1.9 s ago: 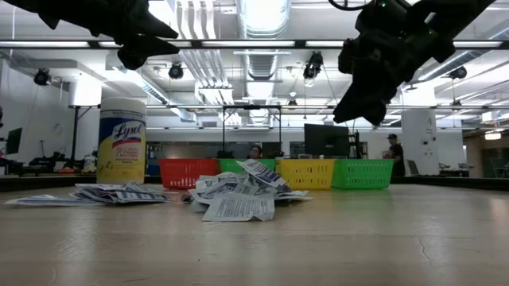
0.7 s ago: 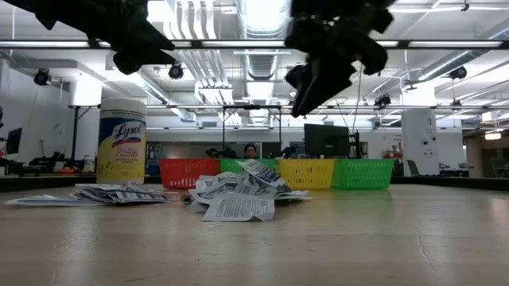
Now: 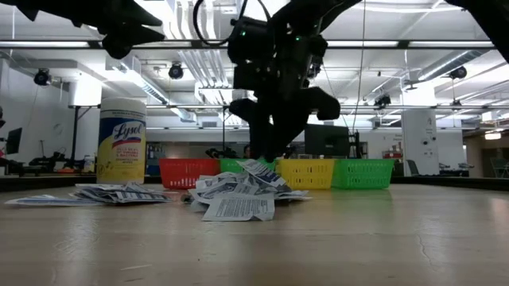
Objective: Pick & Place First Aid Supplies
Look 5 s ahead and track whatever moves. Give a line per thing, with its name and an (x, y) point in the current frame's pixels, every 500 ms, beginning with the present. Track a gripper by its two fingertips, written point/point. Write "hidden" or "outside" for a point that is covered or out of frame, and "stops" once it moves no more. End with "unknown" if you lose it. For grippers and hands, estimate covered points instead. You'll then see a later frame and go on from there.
small white packet: hidden hidden hidden hidden hidden (242, 149) (245, 100) (259, 74) (284, 118) (302, 153) hidden
robot's right gripper: (268, 160)/(255, 159) (267, 186)/(254, 182) (275, 206)/(264, 204) (272, 206)/(269, 206) (269, 193)/(269, 193) (250, 148)/(250, 148) (252, 96)/(252, 96) (266, 54)/(266, 54) (290, 126)/(290, 126) (303, 151)/(303, 151) (304, 169)/(304, 169)

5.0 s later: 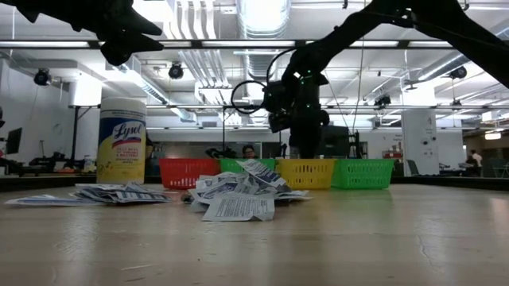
robot's left gripper: (161, 46)/(160, 32) (161, 46)/(160, 32) (161, 46)/(160, 32) (161, 46)/(160, 32) (161, 46)/(160, 32) (158, 51)/(158, 36) (143, 36)/(133, 17) (125, 31)/(114, 11) (117, 22)/(102, 2) (114, 1)/outside (112, 5)/outside
robot's right gripper: (304, 169)/(304, 169) (299, 166)/(299, 166) (301, 166)/(299, 168) (296, 118)/(293, 127) (305, 44)/(296, 55) (298, 59)/(290, 65) (276, 47)/(270, 54) (277, 24)/(268, 32) (288, 96)/(279, 105) (268, 154)/(263, 162) (263, 161)/(262, 167)

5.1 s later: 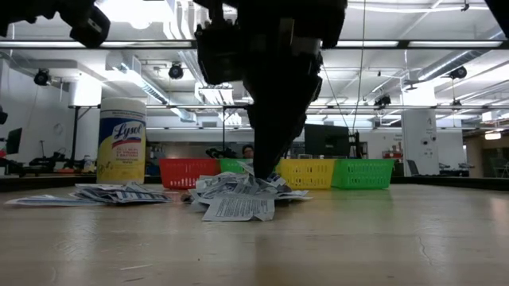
white packet with printed text: (239, 208) (251, 206) (301, 211) (352, 216) (352, 216) (354, 215) (352, 213) (355, 214) (361, 211) (379, 175) (324, 113)
robot's left gripper: (110, 2)/outside (107, 4)/outside (102, 1)/outside outside stops
robot's right gripper: (265, 168)/(265, 175) (269, 209)/(271, 211) (357, 219)/(352, 219) (365, 172)/(360, 175) (376, 168)/(379, 175) (361, 206)/(376, 206) (375, 241)/(391, 239) (377, 241)/(381, 240) (384, 234)/(385, 234) (389, 171)/(389, 171) (328, 112)/(328, 112)

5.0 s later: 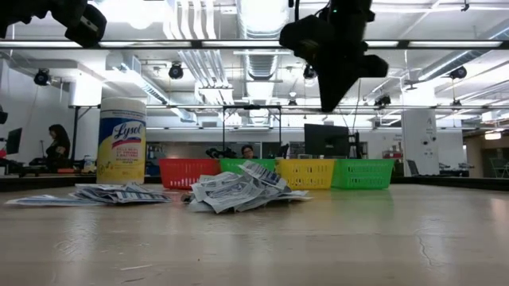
white packet with printed text: (324, 113) (311, 115) (301, 124) (301, 146) hidden hidden hidden hidden hidden hidden hidden
robot's right gripper: (328, 112)/(328, 112) (301, 94)/(301, 94) (304, 128)/(305, 128) (307, 156)/(307, 156) (308, 165)/(308, 165) (300, 164)/(304, 164) (284, 128)/(287, 129) (277, 95)/(276, 95) (274, 76)/(274, 77) (282, 53)/(282, 54) (279, 56)/(279, 57)

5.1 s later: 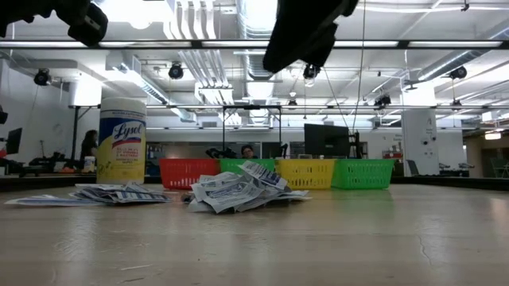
robot's left gripper: outside outside outside outside outside outside outside outside outside (105, 14)/outside (106, 13)/outside
robot's right gripper: (271, 69)/(271, 69) (247, 99)/(247, 99) (252, 117)/(253, 120) (266, 149)/(270, 150) (267, 180)/(271, 174) (268, 192)/(272, 186) (269, 190)/(271, 187) (270, 189)/(270, 189) (270, 188)/(270, 188) (266, 181)/(266, 181) (265, 183)/(265, 183)

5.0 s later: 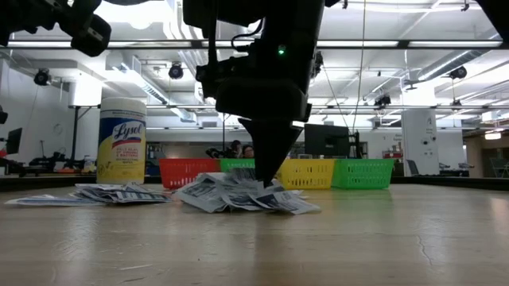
blue and white packet: (254, 179) (254, 177) (254, 177) (254, 177) (256, 177) (259, 178) (263, 179) (284, 184) (302, 184) (319, 179) (319, 175)
robot's left gripper: (106, 13)/outside (106, 13)/outside (106, 13)/outside (107, 11)/outside (109, 4)/outside stops
robot's right gripper: (265, 183)/(265, 183) (270, 186)/(273, 181) (253, 150)/(257, 149) (233, 143)/(241, 143) (233, 157)/(244, 156) (230, 157)/(242, 158) (232, 175)/(243, 174) (255, 181)/(261, 179) (271, 180)/(271, 180) (293, 181)/(293, 180) (284, 155)/(284, 155)

